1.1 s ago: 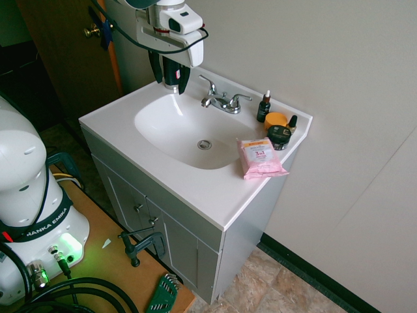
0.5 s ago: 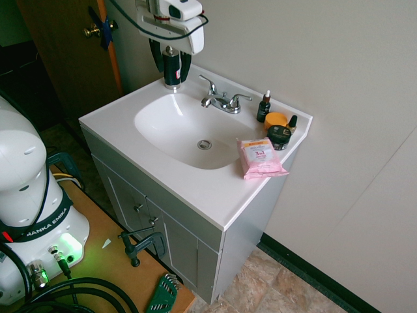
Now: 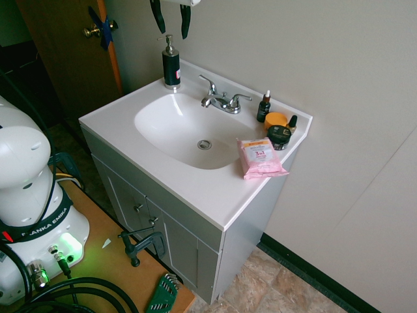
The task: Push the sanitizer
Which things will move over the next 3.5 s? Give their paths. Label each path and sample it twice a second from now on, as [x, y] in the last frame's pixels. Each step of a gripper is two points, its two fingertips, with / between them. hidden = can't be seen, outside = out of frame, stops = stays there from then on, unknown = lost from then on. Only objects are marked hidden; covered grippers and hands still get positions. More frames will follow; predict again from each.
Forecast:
gripper: [186, 38]/[166, 32] [184, 24]/[166, 20] [169, 23]/[163, 22] [167, 27]/[167, 27] [170, 31]/[170, 31] [169, 37]/[169, 37] [176, 27]/[176, 27] [175, 42]/[174, 42]

